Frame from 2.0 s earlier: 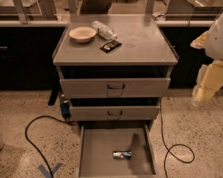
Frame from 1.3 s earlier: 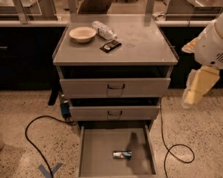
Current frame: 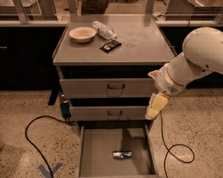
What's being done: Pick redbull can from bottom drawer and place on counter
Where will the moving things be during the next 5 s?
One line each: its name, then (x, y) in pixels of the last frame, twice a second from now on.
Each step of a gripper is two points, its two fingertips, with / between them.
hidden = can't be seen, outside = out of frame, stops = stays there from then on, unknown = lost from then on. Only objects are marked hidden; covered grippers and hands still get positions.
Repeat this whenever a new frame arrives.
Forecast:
robot gripper: (148, 118)/(148, 74) (142, 123)/(144, 81) (132, 135)/(135, 96) (125, 144)/(128, 108) (124, 146)/(127, 111) (121, 153)/(124, 118) (121, 158)/(124, 124) (119, 160)/(122, 127) (116, 164)/(120, 134) (113, 169)/(119, 140) (113, 170)/(119, 143)

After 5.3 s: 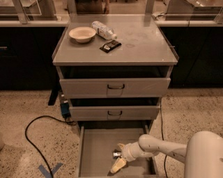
blue and silver Red Bull can: (122, 155) (122, 155) (122, 155) (122, 155) (122, 155) (121, 158) (121, 160) stops
robot gripper: (113, 171)/(118, 145) (111, 170)/(118, 145) (112, 168)/(119, 145) (114, 167)/(120, 147) (116, 165)/(121, 148) (116, 162)/(119, 152) (116, 160)/(118, 154) (118, 157)/(118, 154) stops

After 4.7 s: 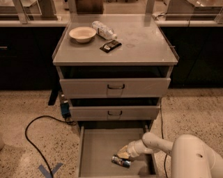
blue and silver Red Bull can: (121, 161) (121, 161) (121, 161) (121, 161) (121, 161) (121, 161) (121, 161) (121, 161) (121, 161) (122, 161) (125, 158)
robot gripper: (118, 156)/(118, 154) (118, 158)/(119, 151) (118, 164)/(122, 147) (117, 168)/(125, 145) (115, 168)/(124, 145) (113, 168)/(124, 146) (113, 170)/(125, 148) (114, 170)/(125, 150) (116, 165)/(123, 151) (117, 162)/(121, 153) (119, 160)/(123, 151)

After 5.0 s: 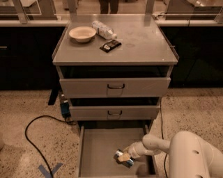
blue and silver Red Bull can: (125, 158) (127, 145) (128, 131) (129, 127) (132, 112) (134, 98) (137, 85) (138, 74) (141, 53) (136, 40) (132, 38)
robot gripper: (119, 160)/(123, 151) (121, 148)/(124, 139) (122, 134)/(123, 125) (123, 129)/(124, 120) (125, 116)/(127, 105) (128, 102)/(130, 90) (130, 90)/(132, 77) (132, 79)/(133, 65) (135, 58)/(136, 43) (129, 46)/(130, 30) (125, 44)/(127, 28)

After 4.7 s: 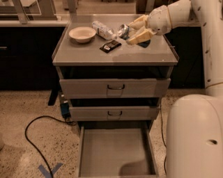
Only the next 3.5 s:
blue and silver Red Bull can: (134, 36) (131, 39) (127, 42) (126, 44) (128, 45) (129, 46) stops
robot gripper: (128, 42)/(129, 26) (124, 44)/(126, 29) (120, 46)/(123, 33) (119, 48)/(122, 35) (121, 49)/(124, 36) (123, 50)/(126, 37) stops

